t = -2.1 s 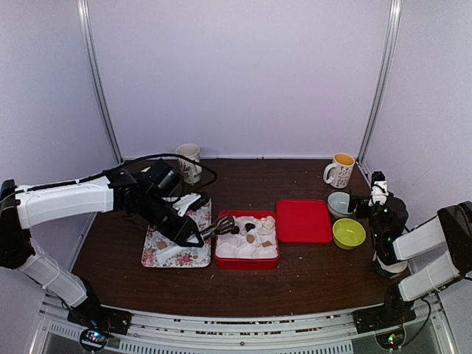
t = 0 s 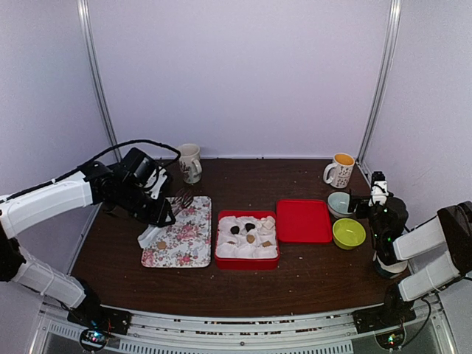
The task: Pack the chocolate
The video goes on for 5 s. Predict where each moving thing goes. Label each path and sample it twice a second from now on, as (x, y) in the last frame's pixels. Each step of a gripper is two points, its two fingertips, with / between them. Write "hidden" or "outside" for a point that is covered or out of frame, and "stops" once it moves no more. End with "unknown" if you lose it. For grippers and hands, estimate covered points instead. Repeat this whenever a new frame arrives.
white-handled metal tongs: (167, 218) (151, 223) (151, 223) (152, 224) (154, 224) (155, 227) (156, 231) (158, 225) (152, 223) (154, 230) (160, 239)
robot's left gripper: (165, 220)/(174, 222) (144, 226)/(155, 227) (144, 229)/(156, 229) (145, 231)/(156, 230) (147, 227)/(159, 226) (145, 230)/(157, 229) (151, 237)/(161, 236) (157, 230)/(166, 228) (150, 226)/(159, 224) (150, 236)/(161, 234) (156, 244)/(167, 243)

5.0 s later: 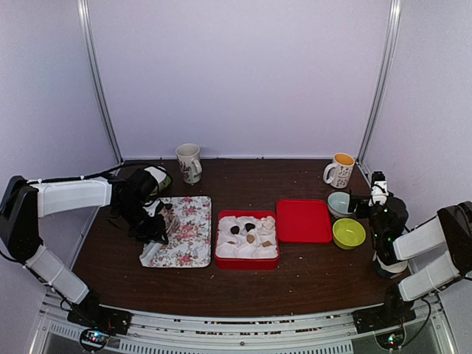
white-handled metal tongs: (160, 239) (160, 237) (162, 237) (169, 230) (176, 223) (193, 229) (218, 243) (233, 254) stops
tan square chocolate: (171, 218) (171, 218) (173, 218) (183, 208) (194, 199) (217, 207) (248, 229) (267, 245) (268, 250) (268, 253) (268, 257)
robot's left gripper: (156, 243)/(167, 243) (155, 240)/(167, 240) (159, 239)/(169, 239) (158, 234)/(166, 234) (167, 227)/(175, 228) (200, 232)/(206, 234) (229, 250)/(233, 253) (232, 259)/(237, 262) (232, 261)/(236, 265) stops

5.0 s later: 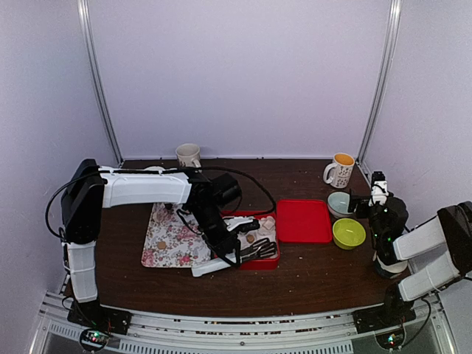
white-handled metal tongs: (235, 257) (230, 250) (187, 231) (170, 233) (154, 234) (148, 236) (150, 235) stops
robot's left gripper: (232, 262)/(238, 267) (227, 254)/(233, 259) (184, 233)/(193, 237) (153, 235)/(164, 235) (139, 239)/(150, 239) (143, 238)/(153, 238) (145, 238)/(155, 237) stops

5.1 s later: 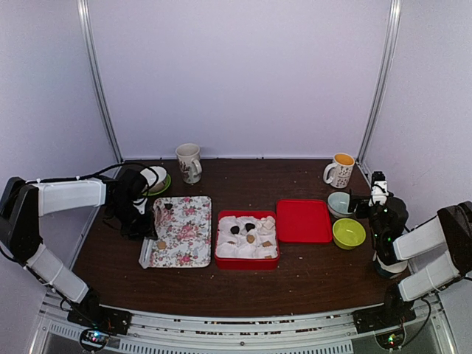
white-handled metal tongs: (151, 238) (152, 238) (151, 235) (153, 237) (154, 236) (169, 236) (211, 248) (215, 257) (210, 256) (197, 245) (185, 233)
white chocolate: (161, 216) (161, 216) (161, 216) (161, 216) (164, 215) (187, 215) (240, 232) (246, 244) (243, 247) stops
robot's left gripper: (147, 240)/(157, 238) (150, 240)/(160, 238) (146, 237)/(158, 235) (150, 240)/(161, 238) (149, 240)/(156, 238) (173, 239)/(179, 239) (214, 255)/(219, 257) (215, 261)/(220, 264) (211, 262)/(217, 266) (209, 258)/(216, 263) (191, 240)/(199, 243)

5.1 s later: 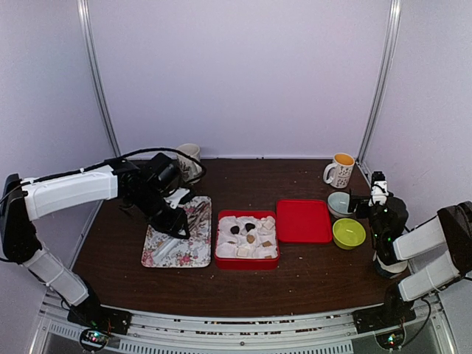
white-handled metal tongs: (182, 231) (158, 227) (156, 225) (158, 223) (156, 221) (168, 224) (188, 246) (192, 255) (192, 255) (192, 255) (193, 249)
dark chocolate: hidden (168, 206) (168, 206) (168, 205) (166, 204) (186, 205) (218, 231) (224, 243) (224, 245) (224, 249) (223, 254)
robot's left gripper: (181, 235)/(189, 237) (153, 231)/(164, 231) (150, 228)/(162, 227) (154, 226)/(166, 225) (156, 223)/(163, 222) (167, 226)/(174, 226) (187, 248)/(193, 251) (190, 259)/(196, 262) (190, 258)/(198, 262) stops

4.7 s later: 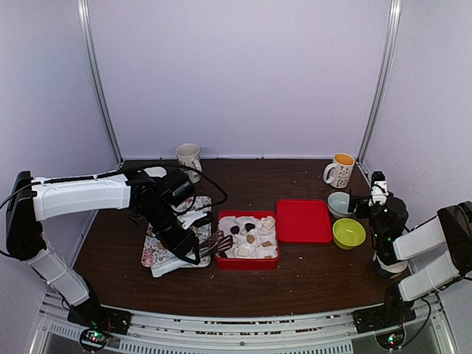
white-handled metal tongs: (192, 255) (193, 244) (168, 222) (169, 227) (170, 230) (170, 231) (171, 231) (171, 230) (177, 233) stops
robot's left gripper: (190, 257)/(198, 263) (189, 246)/(198, 251) (164, 223)/(174, 224) (168, 227)/(178, 227) (168, 231)/(178, 230) (167, 234)/(177, 234) (172, 231)/(182, 230) (168, 229)/(180, 228) (161, 224)/(179, 223) (171, 211)/(186, 211) (176, 212)/(189, 213)
robot's right gripper: (351, 189)/(377, 188) (351, 189)/(377, 188) (352, 188)/(378, 188) (356, 186)/(381, 188) (355, 184)/(380, 186) (370, 179)/(395, 188) (361, 186)/(386, 193) (332, 196)/(357, 195) (306, 208)/(330, 202) (296, 226)/(310, 222) (281, 240)/(295, 236)

